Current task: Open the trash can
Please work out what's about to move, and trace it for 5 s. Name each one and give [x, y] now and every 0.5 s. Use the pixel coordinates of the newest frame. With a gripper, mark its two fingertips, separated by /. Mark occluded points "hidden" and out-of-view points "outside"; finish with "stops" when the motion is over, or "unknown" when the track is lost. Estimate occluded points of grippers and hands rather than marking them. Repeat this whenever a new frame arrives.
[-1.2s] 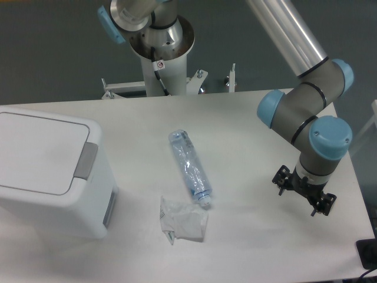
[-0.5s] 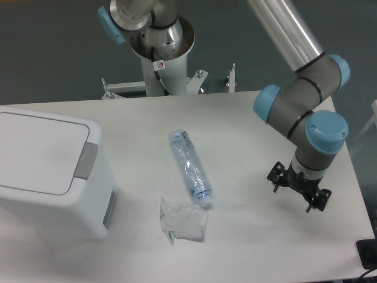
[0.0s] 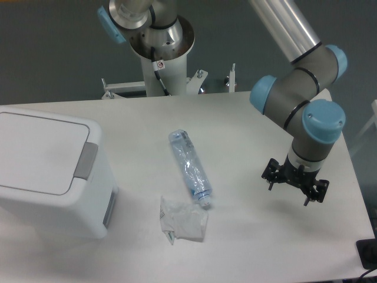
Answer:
white trash can lid: [38, 153] [38, 153] [38, 153] [38, 153] [38, 153] [38, 153] [22, 135] [2, 114] stops
gripper: [305, 202]/[273, 188] [277, 193]/[242, 183] [234, 184]/[198, 176] [193, 190]/[150, 182] [150, 178]/[105, 166] [135, 173]/[91, 161] [135, 177]/[92, 164] [135, 177]/[91, 164] [217, 188]/[174, 177] [257, 209]/[220, 195] [287, 214]/[254, 196]

